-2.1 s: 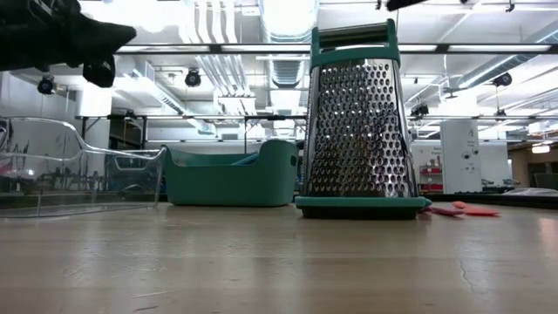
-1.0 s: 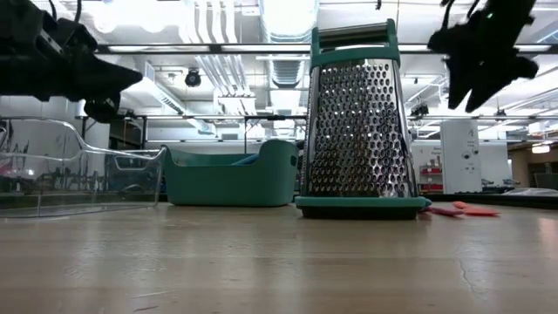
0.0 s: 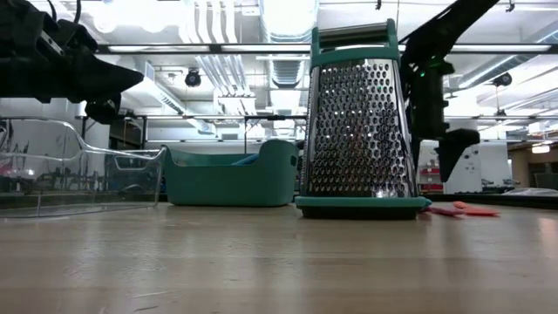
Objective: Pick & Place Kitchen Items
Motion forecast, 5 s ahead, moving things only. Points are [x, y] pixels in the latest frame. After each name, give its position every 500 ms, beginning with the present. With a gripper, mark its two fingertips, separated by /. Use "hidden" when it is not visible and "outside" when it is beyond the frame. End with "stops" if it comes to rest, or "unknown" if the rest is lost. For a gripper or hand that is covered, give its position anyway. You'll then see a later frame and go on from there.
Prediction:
teal spatula: [415, 205] [427, 203] [439, 201] [452, 199] [461, 185] [457, 157] [451, 135] hidden hidden [274, 22] [216, 13]
steel box grater with green trim: [359, 126] [359, 126] [359, 126] [359, 126] [359, 126] [359, 126] [359, 126] [356, 125] [342, 123] stops
robot's left gripper: [139, 88]/[138, 87] [139, 88]/[138, 87] [139, 88]/[138, 87] [139, 88]/[138, 87] [139, 88]/[138, 87] [139, 88]/[138, 87] [139, 88]/[138, 87] [139, 88]/[138, 87] [139, 88]/[138, 87] [139, 89]/[138, 89] [141, 62]/[140, 62]
robot's right gripper: [412, 179]/[443, 181] [414, 198]/[444, 197] [410, 204]/[437, 203] [417, 202]/[431, 202] [420, 190]/[426, 191] [413, 150]/[419, 151] [414, 115]/[419, 118] [365, 43]/[368, 49] [333, 12]/[336, 16] outside outside

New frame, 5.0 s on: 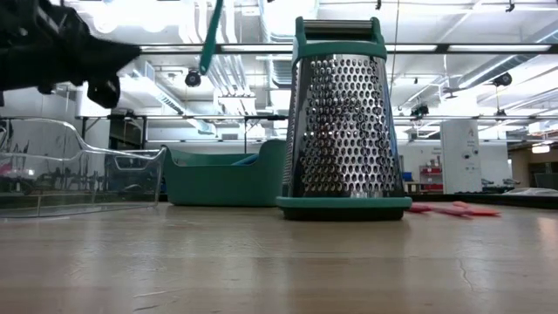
teal spatula: [216, 13] [204, 5] [202, 5] [203, 5] [204, 6] [202, 3] [138, 64] [74, 113] [74, 207] stops
robot's left gripper: [141, 62]/[140, 62] [140, 33]/[139, 31] [173, 32]/[162, 10] [209, 31]/[201, 9] [207, 26]/[205, 22] [201, 20]/[200, 16] [123, 76]/[123, 73] [52, 123]/[54, 121] [79, 132]/[87, 123] outside outside
robot's right gripper: outside outside outside outside outside outside outside [320, 29]/[329, 35] [348, 35]/[359, 38] [386, 88]/[401, 87] [441, 133]/[460, 128]

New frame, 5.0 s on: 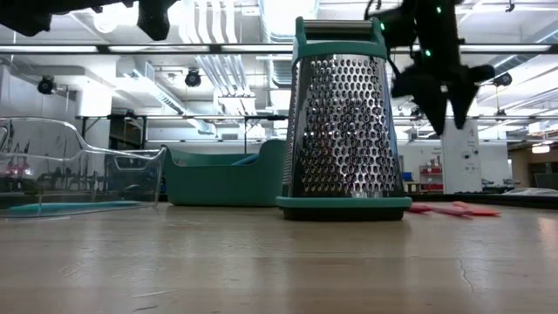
orange-red spatula: [475, 209] [475, 209] [475, 209] [473, 208] [471, 208] [471, 208] [471, 208] [471, 208] [442, 167] [405, 115] hidden
steel box grater with green trim: [342, 123] [341, 122] [341, 121] [341, 121] [340, 121] [338, 118] [337, 116] [335, 114] stops
robot's right gripper: [441, 133]/[460, 128] [455, 175]/[480, 172] [469, 206]/[503, 202] [469, 219]/[493, 217] [472, 206]/[473, 206] [465, 191]/[465, 191] [466, 195]/[487, 195] [476, 222]/[504, 215] [474, 218]/[481, 217] [432, 148]/[438, 149] [338, 32]/[342, 36]

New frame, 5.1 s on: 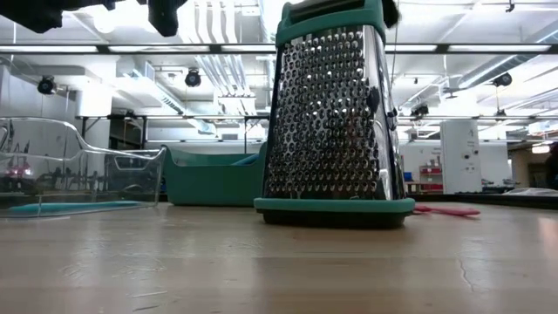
orange-red spatula: hidden hidden hidden hidden hidden hidden [106, 92] [73, 153] [73, 196] [76, 206] [77, 208]
steel box grater with green trim: [332, 113] [332, 113] [332, 113] [332, 113] [332, 113] [333, 113] [333, 113] [351, 115] stops
robot's left gripper: outside [216, 2]/outside outside outside outside [195, 18]/[194, 17] [61, 104]/[62, 103] [9, 125]/[11, 123] [34, 124]/[39, 116] outside outside
robot's right gripper: [321, 18]/[325, 23] outside outside outside outside outside [288, 36]/[305, 40] [304, 32]/[316, 34] outside [377, 8]/[394, 18] [407, 99]/[432, 101]

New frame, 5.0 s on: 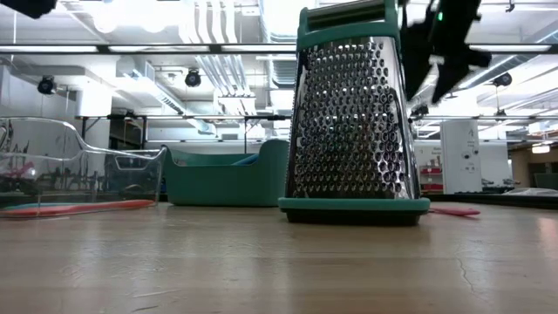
dark pink spatula: [439, 210] [439, 210] [439, 210] [439, 210] [442, 209] [457, 208] [468, 179] [441, 103] hidden hidden hidden
robot's right gripper: [407, 99]/[432, 101] [409, 157]/[432, 160] [405, 192]/[432, 190] [399, 211]/[425, 205] [405, 216]/[424, 213] [413, 217]/[425, 214] [424, 195]/[425, 194] [393, 101]/[394, 102] outside outside outside

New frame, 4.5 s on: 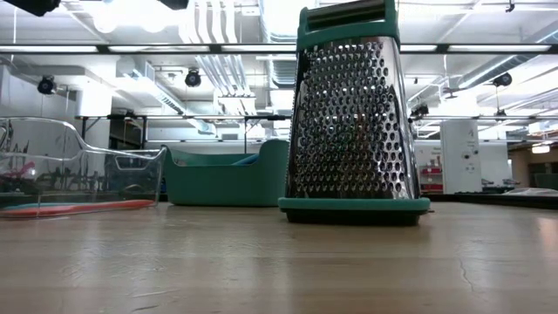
dark pink spatula: hidden hidden hidden [251, 0] [229, 0] [207, 0] [118, 48] [65, 125] [78, 198] stops
robot's left gripper: outside outside outside outside outside outside [128, 39]/[129, 37] [87, 94]/[90, 93] [106, 96]/[112, 94] outside outside
robot's right gripper: outside outside outside outside outside outside outside outside outside outside [404, 51]/[413, 52]

